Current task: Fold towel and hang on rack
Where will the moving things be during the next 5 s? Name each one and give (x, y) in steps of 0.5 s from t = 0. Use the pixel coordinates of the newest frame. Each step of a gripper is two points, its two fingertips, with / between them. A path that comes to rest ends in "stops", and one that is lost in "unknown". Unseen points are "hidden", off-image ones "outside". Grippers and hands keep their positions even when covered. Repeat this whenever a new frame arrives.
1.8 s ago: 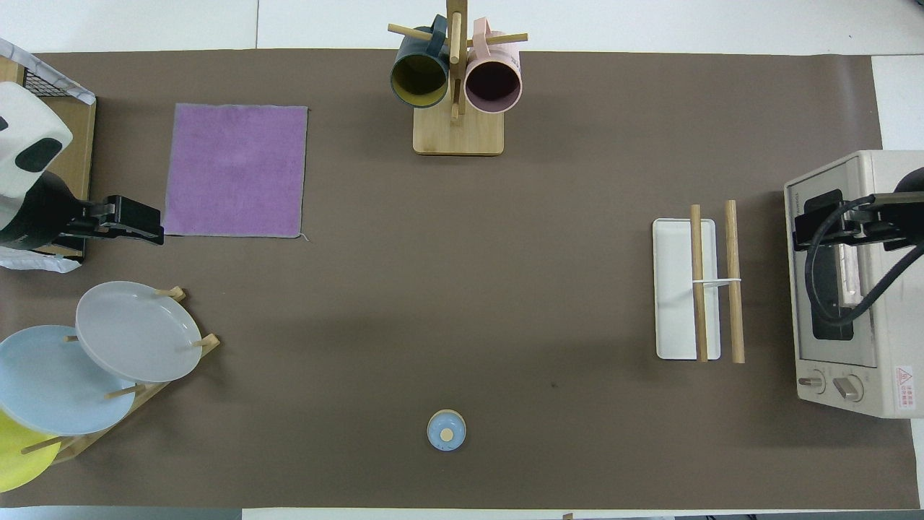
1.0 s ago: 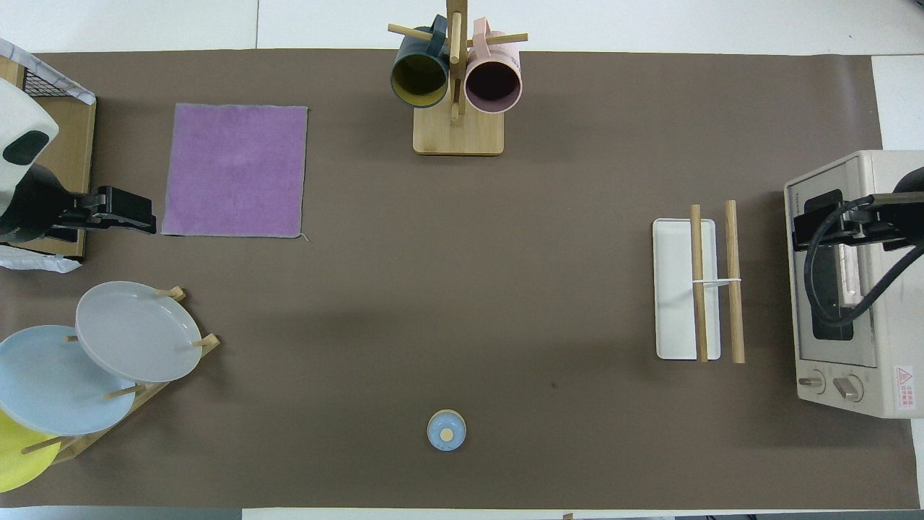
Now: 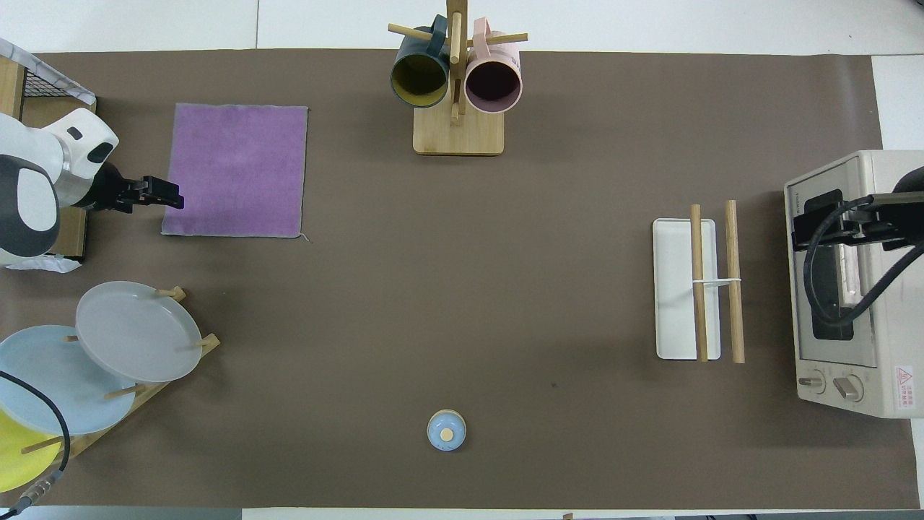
purple and grey towel: (237, 170) (237, 170) (237, 170) (237, 170) (237, 170) (237, 170) (237, 169) (242, 168) (266, 164) (280, 173) (286, 179)
robot's left gripper: (177, 201)/(130, 206) (184, 218)/(142, 223) (186, 220)/(157, 225) (182, 220)/(159, 223) (182, 216)/(158, 219) (176, 217)/(168, 217) (172, 212)/(171, 212) (183, 182)/(183, 182) (245, 193)/(244, 193) (297, 231)/(288, 227) (262, 216)/(216, 202)

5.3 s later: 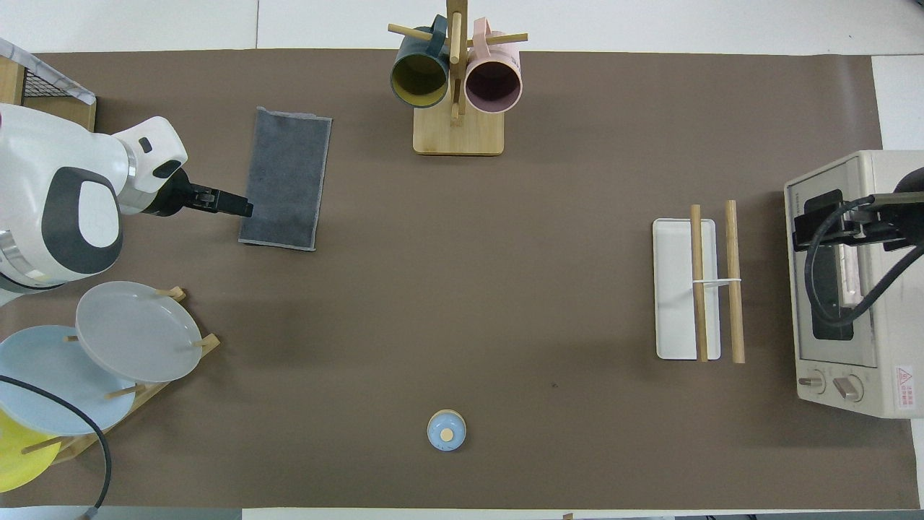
purple and grey towel: (286, 179) (286, 179) (286, 179) (286, 179) (286, 179) (280, 178) (272, 196) (312, 192) (405, 179) (481, 202) (479, 210)
robot's left gripper: (247, 208)/(203, 201) (270, 198)/(234, 196) (268, 195)/(247, 194) (266, 194)/(252, 193) (263, 194)/(262, 194) (261, 184)/(260, 184) (254, 176)/(253, 177) (300, 166)/(300, 168) (393, 149)/(394, 151) (469, 176)/(470, 177) (473, 185)/(474, 187)
robot's right gripper: (885, 240)/(801, 241) (885, 240)/(801, 241) (885, 240)/(800, 241) (884, 240)/(800, 241) (881, 240)/(798, 241) (868, 247)/(787, 249) (839, 256)/(764, 255) (772, 266)/(714, 229) (684, 244)/(665, 164) (573, 237)/(567, 147) (541, 246)/(535, 158)

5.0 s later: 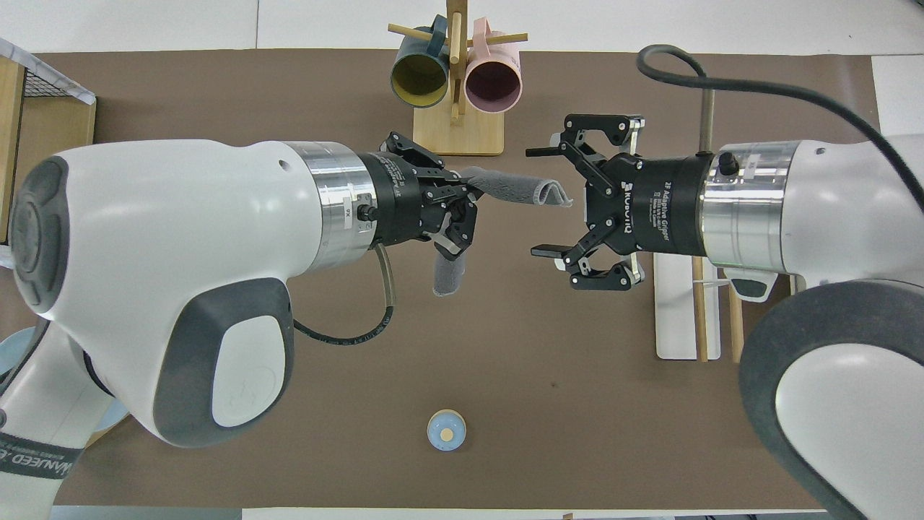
purple and grey towel: (479, 211) (479, 212) (478, 215) (478, 230) (521, 256) (603, 276) (653, 278) (674, 279) (702, 274) (715, 272) (724, 273)
robot's left gripper: (473, 186)/(475, 187) (473, 187)/(475, 189) (473, 188)/(475, 189) (473, 194)/(474, 196) (465, 198)/(490, 236) (416, 209)/(436, 282) (302, 187)/(293, 257) (217, 194)/(173, 242) (158, 202)/(83, 210) (163, 224)/(91, 228) (149, 219)/(75, 223)
robot's right gripper: (538, 248)/(533, 160) (536, 250)/(530, 164) (523, 223)/(520, 188) (522, 214)/(522, 212) (559, 245)/(558, 244) (622, 260)/(620, 260) (653, 271)/(651, 271) (699, 264)/(697, 265) (753, 262)/(751, 262) (769, 264)/(767, 265) (783, 274)/(782, 275)

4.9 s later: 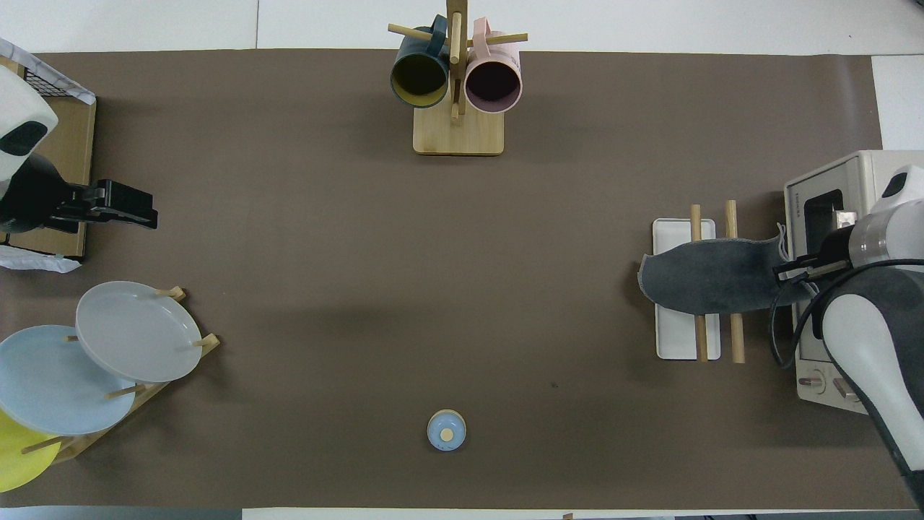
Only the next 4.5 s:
robot's right gripper: (780, 273)/(779, 273) (781, 277)/(780, 278) (785, 277)/(776, 279) (814, 266)/(760, 281) (860, 245)/(795, 264) (904, 244)/(828, 260) (908, 245)/(827, 254) (914, 237)/(833, 245) stops

